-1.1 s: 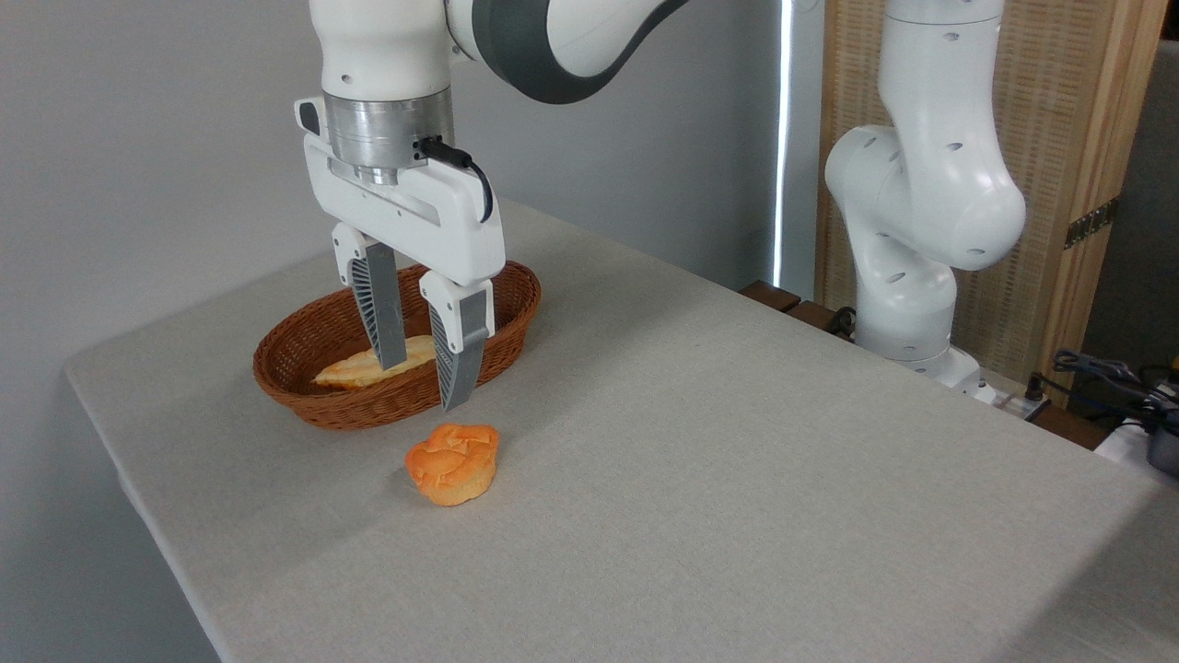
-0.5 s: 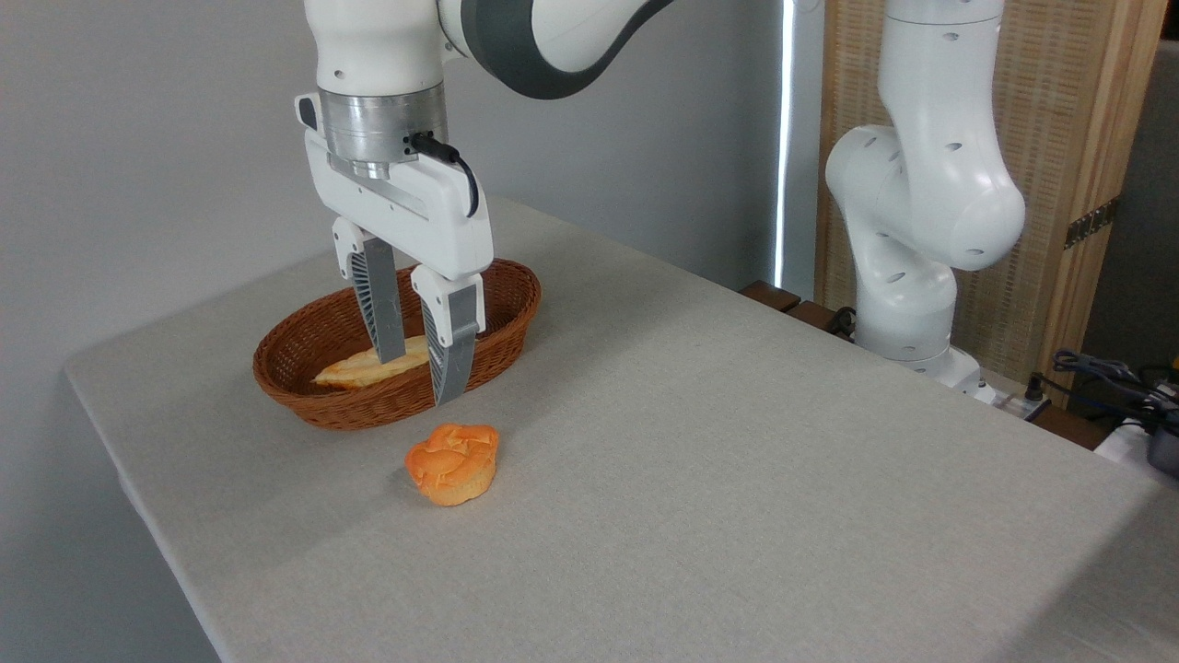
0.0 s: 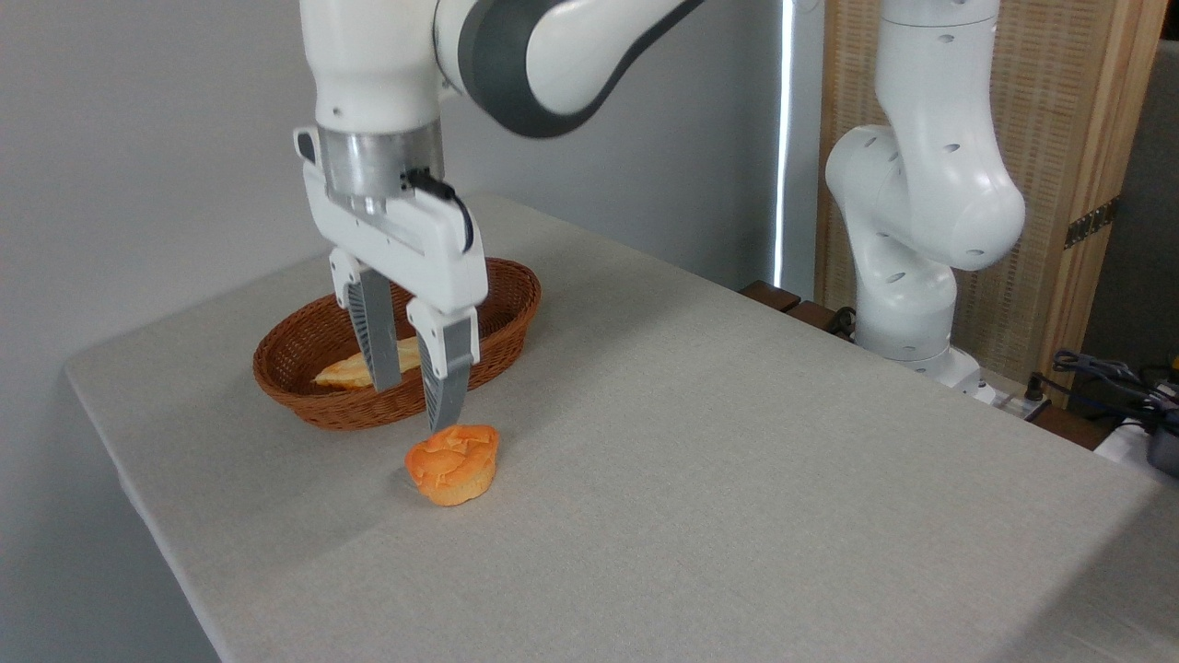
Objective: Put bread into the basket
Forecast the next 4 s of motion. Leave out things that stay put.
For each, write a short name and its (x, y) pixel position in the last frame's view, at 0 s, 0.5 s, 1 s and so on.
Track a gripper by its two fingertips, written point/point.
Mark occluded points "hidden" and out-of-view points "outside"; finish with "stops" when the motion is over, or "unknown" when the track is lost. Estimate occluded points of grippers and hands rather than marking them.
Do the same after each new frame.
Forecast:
orange muffin-shaped bread: (453, 464) (453, 464) (453, 464) (451, 462) (444, 457) (380, 344) (381, 319) (384, 328) (386, 337)
robot gripper: (385, 389)/(437, 433) (408, 430)/(456, 472) (421, 452)/(467, 492) (420, 451)/(462, 487) (415, 448)/(446, 471) (354, 333)/(381, 357) (361, 313)/(383, 337) (366, 332)/(401, 365) (370, 351)/(418, 392)

